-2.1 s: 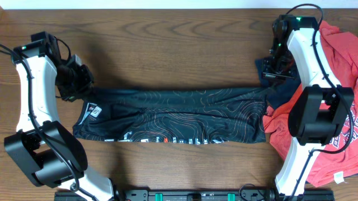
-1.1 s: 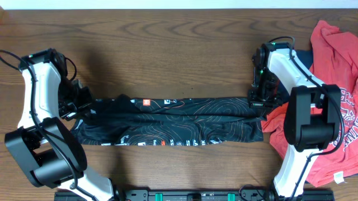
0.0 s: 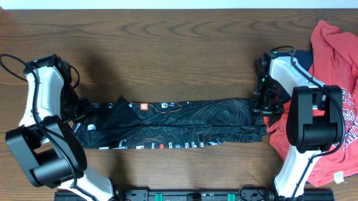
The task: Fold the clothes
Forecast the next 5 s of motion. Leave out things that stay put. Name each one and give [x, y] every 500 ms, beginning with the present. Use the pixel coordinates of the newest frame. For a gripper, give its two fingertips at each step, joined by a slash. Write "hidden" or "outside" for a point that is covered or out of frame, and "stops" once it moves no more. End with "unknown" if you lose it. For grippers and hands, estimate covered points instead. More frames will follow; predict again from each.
robot's left gripper: [76, 134]/[95, 125] [103, 97]/[122, 90] [112, 98]/[123, 93] [117, 100]/[125, 96] [122, 104]/[123, 104] [140, 108]/[141, 108] [123, 118]/[142, 115] [109, 113]/[129, 108] [109, 113]/[129, 108] [101, 115]/[121, 108] [99, 115]/[119, 109]
robot's right gripper: [255, 125]/[269, 126] [249, 118]/[262, 120] [249, 118]/[262, 120] [249, 118]/[262, 120] [249, 118]/[262, 120] [251, 118]/[264, 121] [250, 118]/[265, 120] [249, 119]/[263, 121] [259, 121]/[259, 121] [260, 115]/[260, 115] [259, 108]/[259, 108]

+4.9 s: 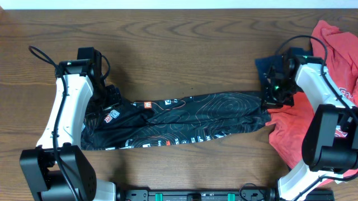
black printed jersey: [170, 121] [165, 121] [161, 122] [156, 122] stops
red T-shirt with lettering: [324, 107] [318, 106] [312, 105] [302, 103] [290, 102] [294, 102] [308, 103] [315, 105] [317, 105] stops
navy blue garment: [318, 99] [316, 99] [314, 99] [309, 99] [306, 99] [307, 100] [308, 100] [311, 100] stops
robot's right gripper: [263, 107]/[263, 107] [231, 103]/[231, 103] [222, 105]/[222, 105] [211, 110]/[211, 110] [201, 116]/[211, 112] [237, 115]/[245, 114] [283, 114]/[293, 118] [273, 98]/[283, 101] [202, 112]/[214, 109] [191, 115]/[205, 112] [186, 119]/[200, 116]

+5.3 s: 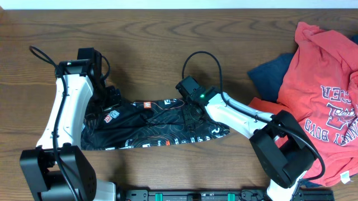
black printed jersey: [154, 122] [153, 123] [151, 124] [148, 124] stops
robot's left gripper: [99, 116]/[119, 110] [99, 117]/[119, 110] [99, 117]/[119, 110] [99, 117]/[119, 110] [84, 119]/[113, 112] [73, 122]/[100, 116] [78, 123]/[101, 118] [81, 123]/[102, 118] [84, 123]/[101, 118] [97, 119]/[100, 118] [98, 118]/[99, 118]
robot's right gripper: [188, 119]/[198, 117] [195, 119]/[195, 119] [183, 115]/[183, 115] [163, 122]/[174, 117] [203, 108]/[218, 105] [218, 107]/[235, 106] [219, 109]/[236, 108] [220, 110]/[237, 109] [220, 110]/[236, 108] [210, 117]/[218, 116] [208, 119]/[208, 119]

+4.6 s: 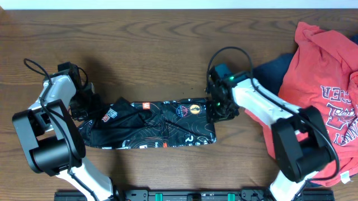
black printed jersey: [147, 124] [147, 123] [153, 98] [152, 99] [151, 99] [151, 99] [150, 99] [146, 99] [139, 101] [152, 100] [166, 100]
robot's left gripper: [98, 118]/[99, 118] [99, 118]/[99, 118] [102, 97]/[106, 96] [89, 102]/[112, 95] [89, 104]/[113, 101] [83, 101]/[107, 99] [83, 104]/[107, 102] [97, 102]/[98, 102] [85, 104]/[86, 104] [127, 86]/[128, 86] [171, 91]/[171, 91]
robot's right gripper: [209, 121]/[217, 120] [208, 117]/[208, 117] [216, 91]/[219, 91] [215, 93]/[226, 93] [215, 94]/[227, 93] [216, 97]/[228, 96] [219, 102]/[231, 101] [220, 102]/[232, 102] [241, 101]/[254, 103] [258, 104]/[271, 106] [257, 105]/[270, 107]

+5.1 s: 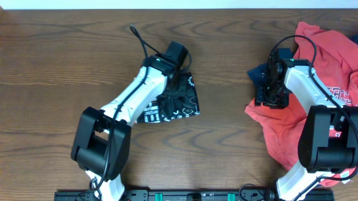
black printed jersey: [168, 99] [169, 100] [169, 98] [167, 102] [168, 106] [169, 109] [169, 109] [170, 109] stops
robot's left gripper: [175, 92]/[176, 92] [172, 77]/[189, 80] [130, 74]/[149, 71] [134, 93]/[152, 90] [131, 109]/[150, 106] stops
robot's right gripper: [257, 105]/[270, 107] [236, 105]/[247, 105] [182, 114]/[192, 105] [170, 107]/[181, 98] [171, 113]/[183, 103] [170, 122]/[181, 110] [178, 111]/[181, 108] [191, 100]/[191, 100] [206, 88]/[212, 87] [171, 110]/[175, 107] [195, 103]/[200, 101]

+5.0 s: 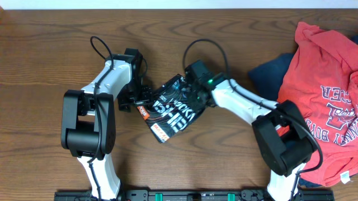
black printed jersey: [172, 108] [176, 106] [173, 109] [171, 112] [170, 113] [170, 109] [138, 101] [98, 93] [72, 87] [69, 85] [69, 85]
robot's left gripper: [131, 110]/[150, 108] [131, 111]/[150, 108] [124, 127]/[147, 123] [131, 95]/[156, 91] [151, 95]/[171, 95] [170, 96]/[170, 96] [93, 72]/[94, 71] [41, 106]/[47, 82] [81, 72]/[100, 57] [115, 107]/[142, 102] [104, 114]/[133, 111]
robot's right gripper: [195, 103]/[200, 101] [201, 87]/[211, 84] [217, 97]/[227, 95] [232, 96]/[243, 96] [231, 97]/[241, 96] [231, 98]/[242, 98] [231, 99]/[242, 99] [228, 99]/[245, 99] [227, 86]/[250, 95] [250, 109]/[275, 119] [263, 101]/[293, 104]

